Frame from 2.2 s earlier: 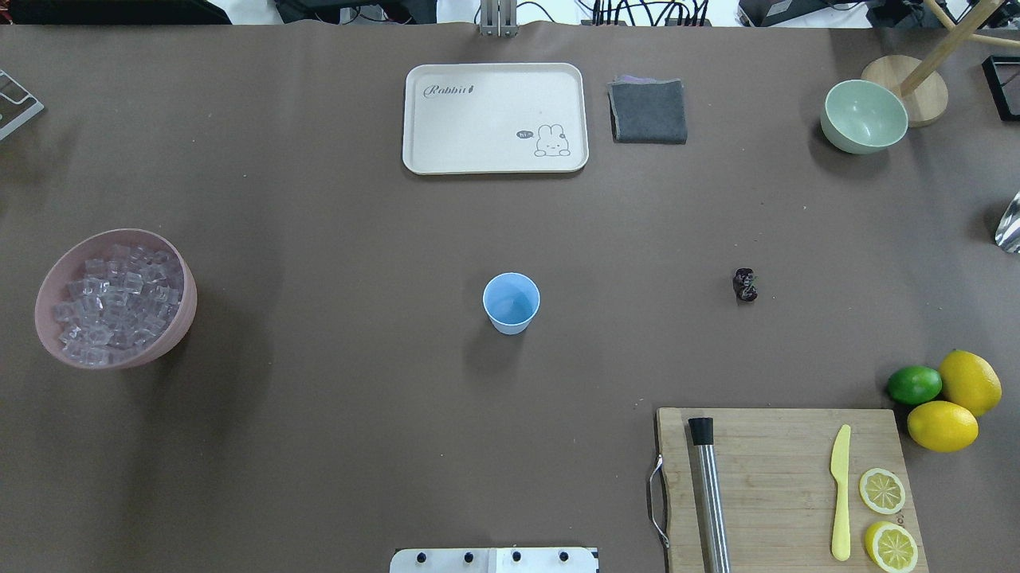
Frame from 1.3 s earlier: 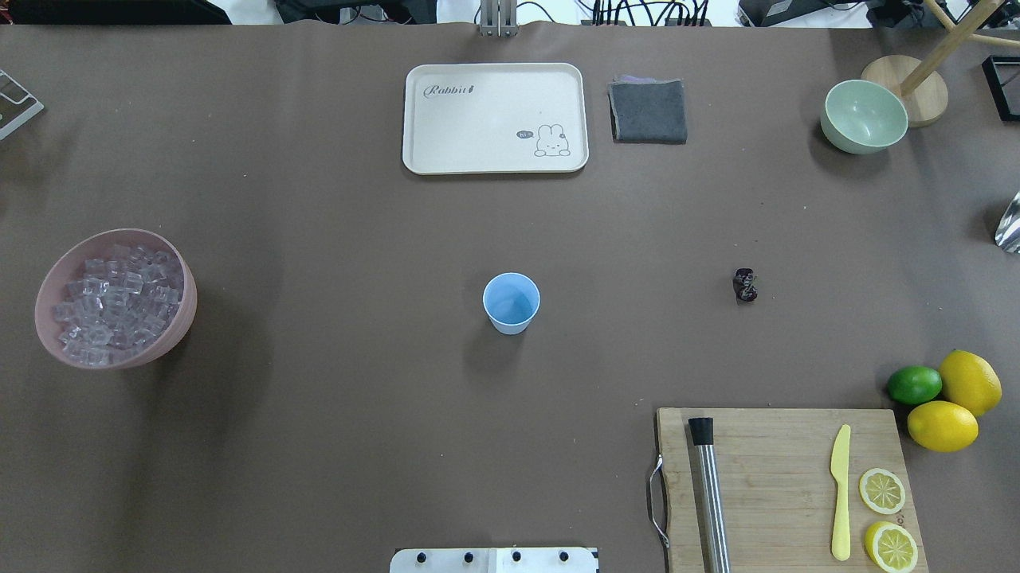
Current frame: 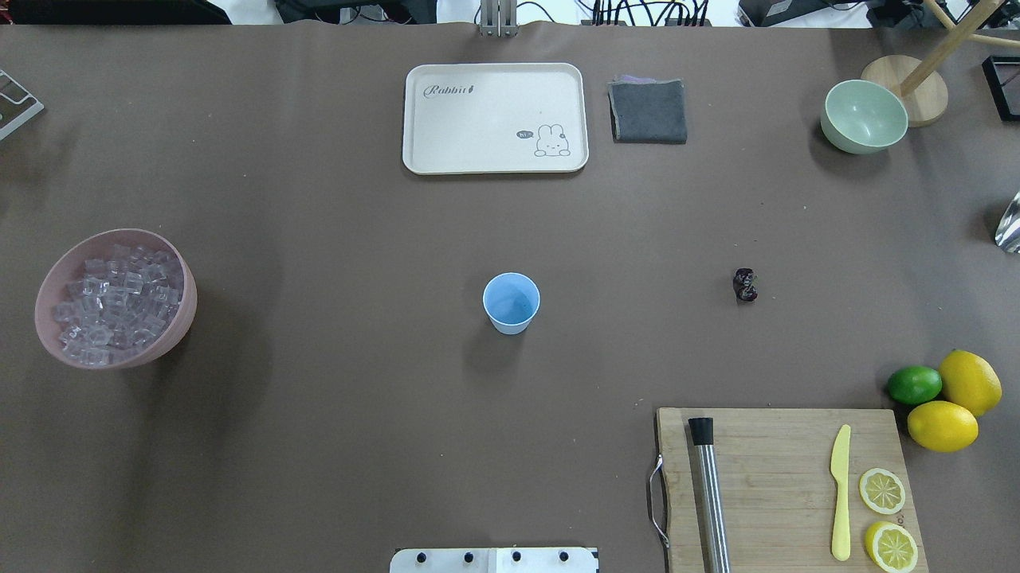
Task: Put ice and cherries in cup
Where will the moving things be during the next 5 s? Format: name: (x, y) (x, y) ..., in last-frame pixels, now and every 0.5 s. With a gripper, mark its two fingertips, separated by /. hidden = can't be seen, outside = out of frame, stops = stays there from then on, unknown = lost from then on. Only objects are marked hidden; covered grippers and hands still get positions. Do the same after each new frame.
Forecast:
robot's left gripper: outside outside outside outside outside (29, 219)/(86, 247) (69, 255)/(119, 284) (71, 260)/(116, 289) (73, 264)/(114, 291) (77, 269)/(111, 291) (85, 268)/(115, 288)

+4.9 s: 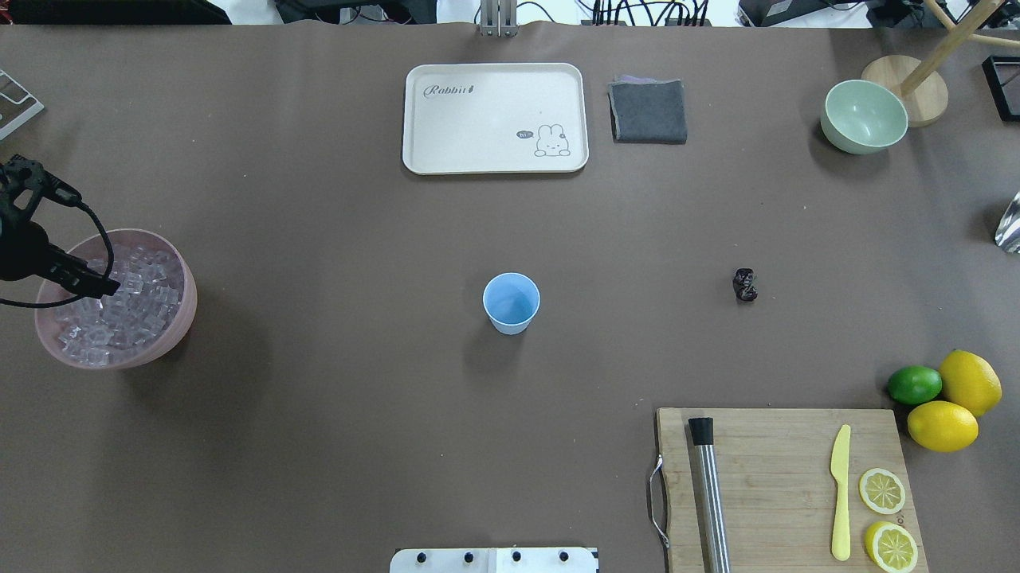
clear ice cube: (108, 291) (105, 291) (99, 291) (119, 275) (222, 234) (355, 252) (475, 272) (508, 298) (522, 302) (516, 303) (512, 310)
robot's left gripper: (82, 268)/(114, 289) (91, 274)/(111, 286) (87, 278)/(101, 286) (94, 262)/(107, 271) (234, 218)/(248, 222) (393, 228)/(409, 228) (466, 267)/(483, 266) (509, 298)/(526, 298) (513, 293)/(530, 293) (500, 291)/(528, 290) (462, 290)/(521, 288)

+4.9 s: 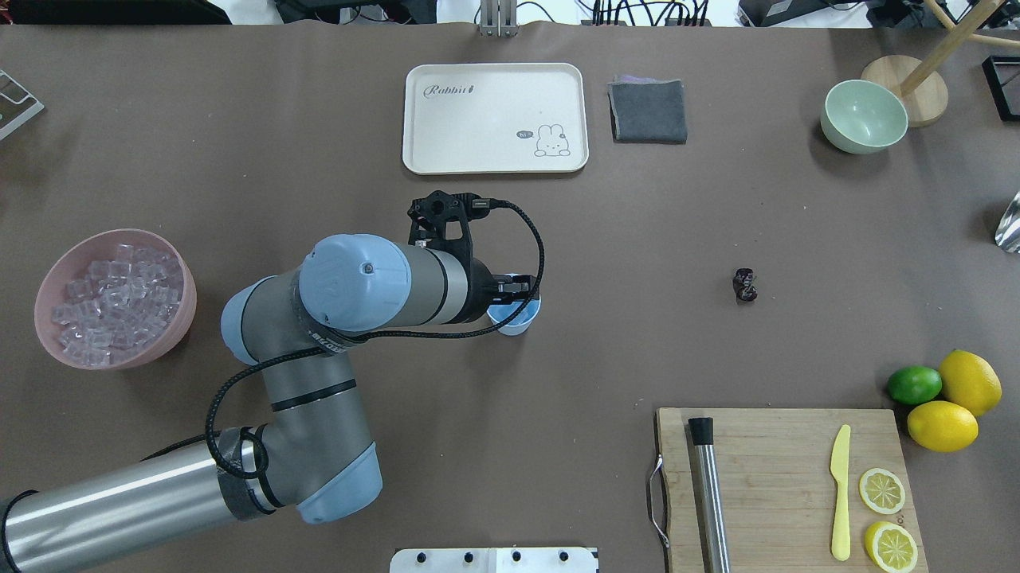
robot's left gripper: (476, 292)/(529, 290) (382, 268)/(446, 264) (231, 241)/(305, 239) (141, 264)/(212, 268) (82, 283)/(149, 288) (89, 280)/(152, 284) (104, 274)/(165, 279) (101, 277)/(163, 283) (99, 284)/(160, 290) (92, 292)/(153, 299) (102, 290)/(156, 298)

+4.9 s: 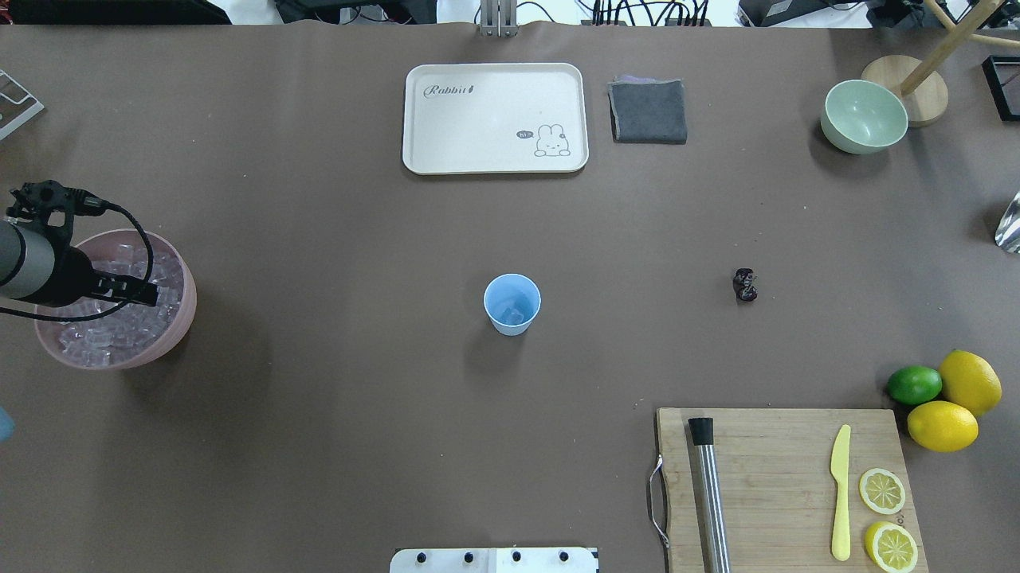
clear ice cube: (134, 298) (134, 298) (132, 299) (131, 301) (124, 301) (149, 260) (271, 255) (417, 278) (482, 296) hidden hidden
robot's left gripper: (98, 291)/(154, 299) (108, 291)/(158, 298) (109, 292)/(157, 298) (120, 297)/(152, 302) (111, 295)/(142, 300) (128, 260)/(159, 262) (277, 226)/(308, 220) (415, 281)/(448, 273) (476, 299)/(509, 291) (497, 291)/(530, 283) (499, 285)/(531, 278)

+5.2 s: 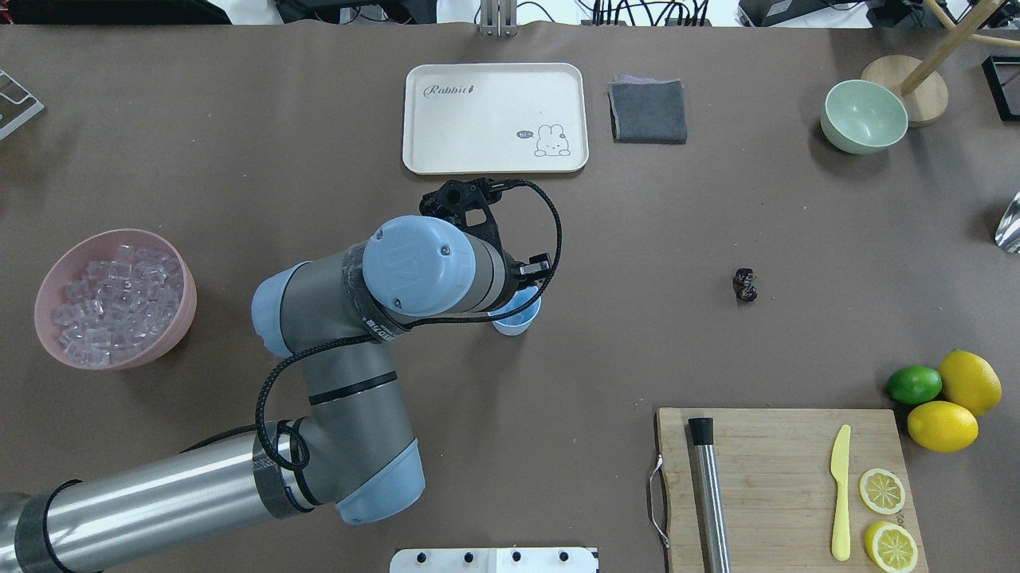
robot's left gripper: (497, 286)/(530, 278) (470, 289)/(531, 274) (379, 249)/(441, 238) (257, 165)/(332, 162) (169, 111)/(251, 104) (150, 129)/(230, 122) (155, 134)/(234, 126) (159, 132)/(237, 124) (165, 133)/(243, 126) stops
robot's right gripper: outside outside outside (890, 204)/(946, 199) (771, 239)/(828, 230) (732, 268)/(788, 259) (725, 278)/(779, 268) (719, 284)/(773, 277) (724, 291)/(763, 289) (734, 291)/(754, 289) (742, 283)/(742, 283)

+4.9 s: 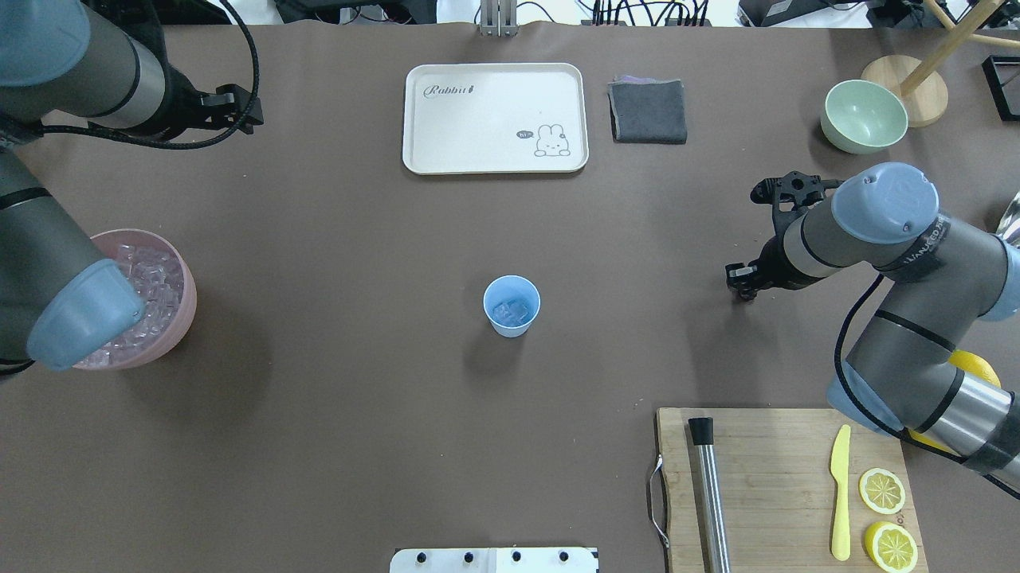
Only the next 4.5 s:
dark cherries: (744, 285) (704, 244) (632, 228) (553, 258) (511, 301) (510, 311) stops
robot's left gripper: (169, 133)/(246, 125) (169, 135)/(247, 127) (171, 142)/(247, 134) (171, 145)/(247, 137) (172, 144)/(247, 137) (172, 145)/(248, 137) (140, 142)/(217, 140) outside/(29, 138) outside outside
robot's right gripper: (743, 286)/(744, 286) (728, 255)/(728, 255) (605, 223)/(606, 223) (524, 274)/(524, 274) (518, 303)/(518, 302) (505, 306)/(523, 305) (516, 283)/(580, 282) (652, 221)/(717, 213) (865, 185)/(928, 166) outside

